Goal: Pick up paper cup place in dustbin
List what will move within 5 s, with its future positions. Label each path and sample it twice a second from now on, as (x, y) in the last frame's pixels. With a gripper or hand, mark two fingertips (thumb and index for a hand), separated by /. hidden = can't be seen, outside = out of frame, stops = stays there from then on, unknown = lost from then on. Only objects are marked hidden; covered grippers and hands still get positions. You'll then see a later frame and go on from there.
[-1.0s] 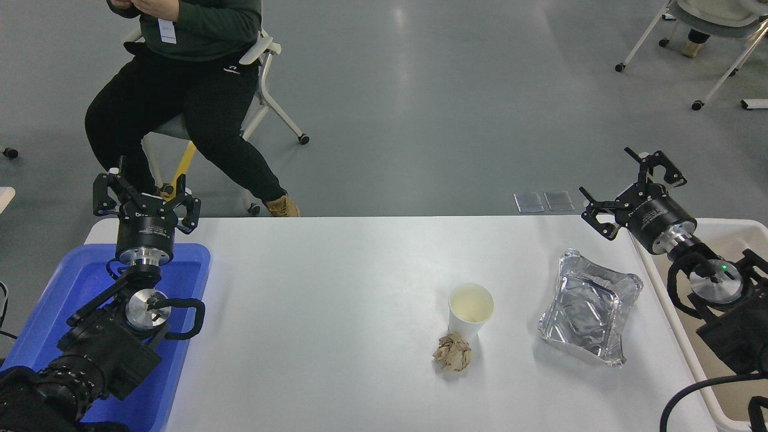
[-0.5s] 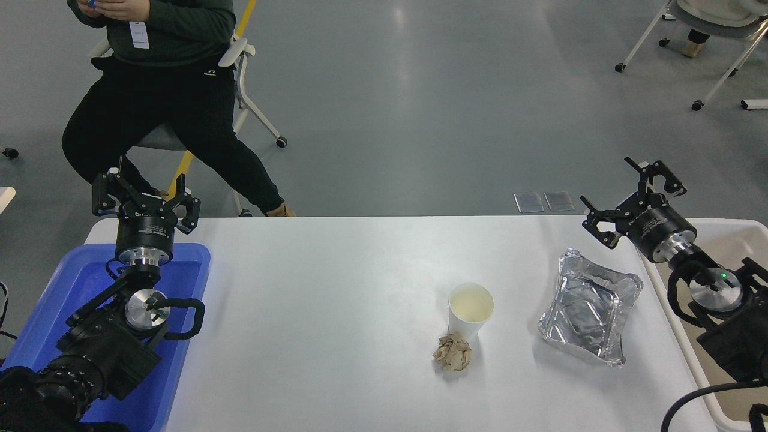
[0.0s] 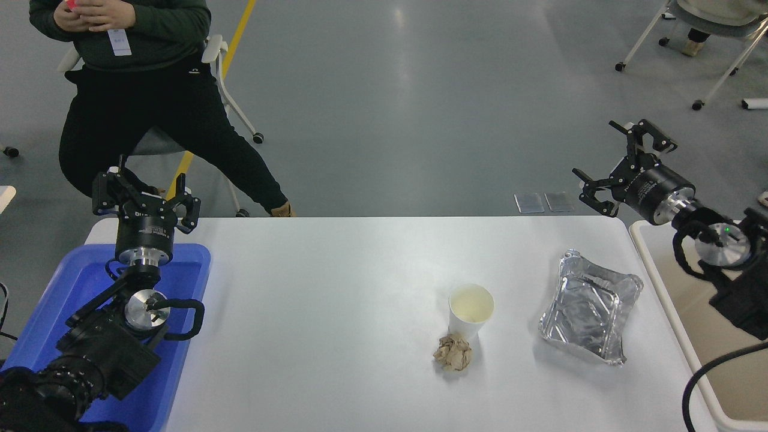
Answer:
colourful puzzle cube: (72, 1) (56, 14) (43, 14) (34, 18) (26, 29) (31, 36) (38, 37) (37, 33) (36, 31) (37, 33) (41, 37)
human hand on the left: (72, 6)/(86, 18) (50, 15)/(61, 24) (38, 19)/(48, 27) (28, 20)/(40, 27) (16, 30)/(33, 42) (19, 30)/(28, 46) (27, 32)/(32, 45) (25, 33)/(36, 43) (24, 35)/(43, 48) (25, 31)/(42, 48) (30, 34)/(38, 45)
human hand on the right: (85, 0)/(74, 6) (70, 6)/(62, 14) (57, 10)/(48, 19) (44, 11)/(37, 19) (36, 18)/(38, 29) (43, 22)/(43, 39) (43, 24)/(49, 39) (47, 22)/(45, 40) (44, 22)/(41, 38) (45, 23)/(43, 40) (41, 25)/(51, 44)
robot's right gripper: (609, 133)/(574, 174) (614, 34)/(599, 93) (524, 40)/(552, 91) (456, 113)/(512, 126) (489, 188)/(546, 166) (492, 194)/(554, 177) (487, 184)/(547, 171) (503, 223)/(562, 214) (478, 263)/(530, 258) (477, 297)/(526, 292) (495, 309)/(508, 308)

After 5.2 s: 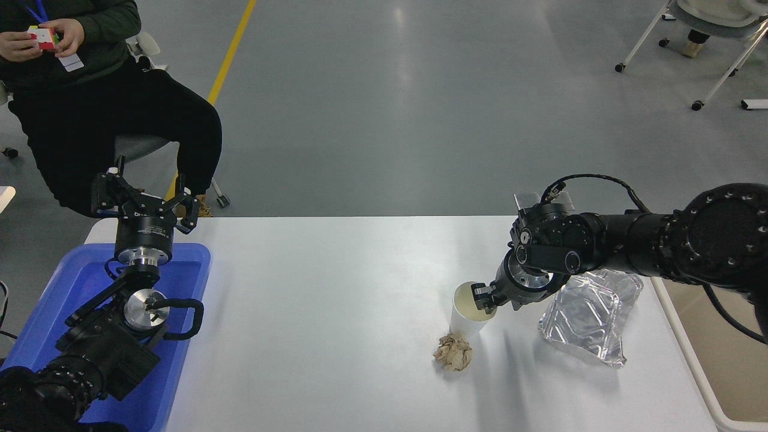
white paper cup: (472, 310) (492, 292) (508, 243) (575, 146) (680, 32) hidden hidden (750, 287) hidden hidden hidden
colourful puzzle cube: (42, 38) (36, 30) (33, 26) (36, 30) (37, 32) (34, 34) (38, 34) (39, 35) (43, 42) (42, 40) (42, 34)
human hand on the left: (31, 35)/(36, 44) (24, 27)/(34, 37) (20, 27)/(36, 38) (21, 26)/(35, 37) (22, 21)/(29, 34) (21, 27)/(34, 39) (26, 28)/(34, 39) (27, 22)/(36, 33) (30, 29)/(38, 40) stops
human hand on the right: (40, 25)/(54, 46) (46, 21)/(43, 37) (45, 21)/(39, 34) (46, 22)/(44, 39) (42, 20)/(47, 40) (39, 21)/(40, 35) (45, 20)/(43, 41) (42, 20)/(49, 41) (36, 20)/(44, 37) (36, 23)/(47, 41) (44, 23)/(50, 42)
robot's right gripper: (503, 309)/(503, 309) (507, 303)/(507, 303) (528, 236)/(528, 236) (583, 156)/(583, 156) (754, 23)/(754, 23) outside outside (752, 296)/(752, 296) (765, 291)/(737, 332) outside/(742, 290) (737, 119)/(733, 171)

